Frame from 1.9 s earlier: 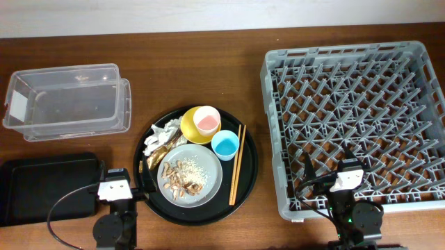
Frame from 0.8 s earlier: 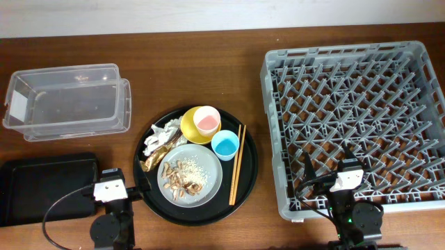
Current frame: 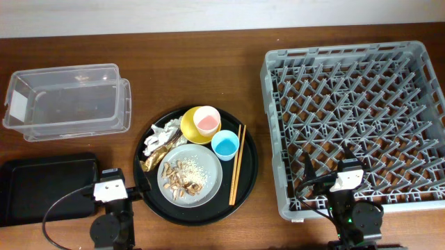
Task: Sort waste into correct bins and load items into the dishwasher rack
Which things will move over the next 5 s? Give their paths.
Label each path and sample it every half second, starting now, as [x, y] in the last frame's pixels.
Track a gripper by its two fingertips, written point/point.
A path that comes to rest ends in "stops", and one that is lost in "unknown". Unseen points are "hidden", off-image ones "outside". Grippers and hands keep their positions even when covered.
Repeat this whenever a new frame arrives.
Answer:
crumpled white napkin: [159, 137] [159, 137] [159, 137] [159, 137] [159, 137] [159, 137] [159, 136] [160, 134] [157, 133] [151, 107] [79, 87]
crumpled white napkin: [168, 134] [168, 134] [168, 134] [168, 134] [168, 134] [168, 134] [167, 134] [165, 134] [160, 135] stops
robot's left gripper: [95, 164]/[134, 156] [152, 153]/[184, 174] [124, 143]/[163, 155] [136, 105]/[171, 116] [138, 117]/[173, 116] [146, 130]/[163, 128] [151, 139]/[166, 137] [162, 139]/[162, 139] [157, 127]/[157, 127] [142, 104]/[142, 104] [69, 91]/[69, 90]

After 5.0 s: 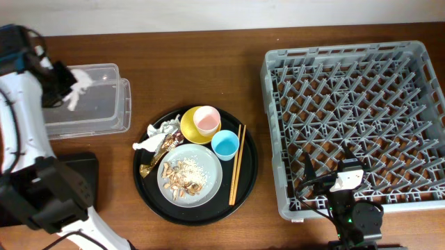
crumpled white napkin: [79, 87] hidden hidden [83, 118] stops
crumpled white napkin: [159, 135] [159, 135] [159, 135] [159, 135] [158, 134] [156, 125] [135, 117] [114, 108] [97, 101] stops
robot's left gripper: [69, 91]/[69, 90] [73, 108]/[97, 86] [144, 103]/[156, 100] [151, 136]/[162, 132] [158, 139]/[158, 139] [153, 117]/[153, 117] [96, 86]/[96, 86] [57, 93]/[71, 79] [121, 106]/[136, 99] [150, 137]/[168, 136] [153, 145]/[172, 144]

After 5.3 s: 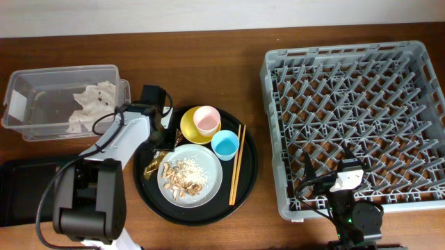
gold foil wrapper: [162, 153] [149, 122] [119, 99] [84, 97] [83, 103] hidden [83, 103] stops
robot's left gripper: [158, 146]/[172, 146] [162, 138]/[162, 138] [102, 72]/[102, 72] [46, 94]/[49, 72] [64, 86]/[70, 65] [93, 120]/[109, 104] [183, 154]/[201, 154] [209, 167]/[225, 174] [209, 179]/[222, 185] [210, 190]/[218, 193] [213, 190]/[217, 191]

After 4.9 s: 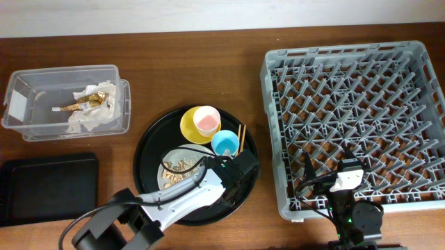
light grey plate: [190, 176] [189, 176] [181, 179] [169, 165] [119, 146] [76, 155] [67, 157] [59, 152] [47, 146] [49, 147] [78, 149]
rice and food scraps: [184, 178] [182, 179] [174, 184] [161, 170] [111, 153] [77, 164] [70, 179] [71, 184] [66, 186] stops
robot's left gripper: [213, 190]/[217, 191] [214, 191]/[215, 191] [208, 194]/[208, 194] [201, 175]/[201, 175] [153, 137]/[153, 137] [103, 130]/[103, 130] [71, 131]/[71, 131] [45, 129]/[45, 129] [24, 129]/[24, 129] [20, 128]/[20, 128] [38, 130]/[38, 130]

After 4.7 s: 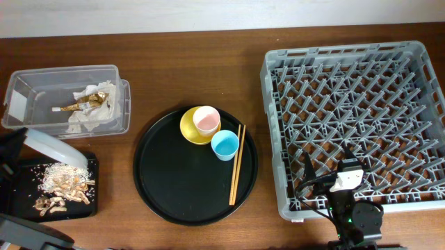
light grey plate: [56, 149] [98, 149] [164, 162] [168, 170] [173, 177] stops
robot's left gripper: [25, 129]/[25, 129] [83, 124]/[83, 124] [184, 150]/[184, 150] [193, 176]/[202, 176] [166, 135]/[178, 134] [59, 152]/[94, 123] stops
robot's right gripper: [307, 153]/[344, 148] [307, 153]/[344, 148] [307, 153]/[344, 148] [307, 153]/[344, 148] [307, 153]/[344, 148] [307, 153]/[344, 148] [279, 179]/[294, 158] [320, 152]/[333, 137] [261, 114]/[295, 101] [196, 153]/[224, 137] [199, 157]/[217, 143]

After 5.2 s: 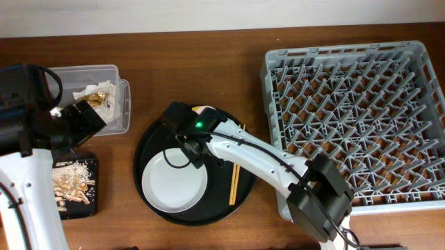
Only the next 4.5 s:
light blue cup: hidden hidden hidden hidden [312, 84] [333, 81] [332, 101] [337, 101] [344, 111] [347, 115]
robot's right gripper: [198, 156]/[215, 142] [209, 157]/[219, 149] [218, 156]/[218, 156] [228, 122]/[229, 122] [319, 83]/[319, 83] [341, 78]/[341, 78] [341, 92]/[341, 92] [348, 96]/[348, 98] [375, 105]/[377, 110] [362, 90]/[362, 90]

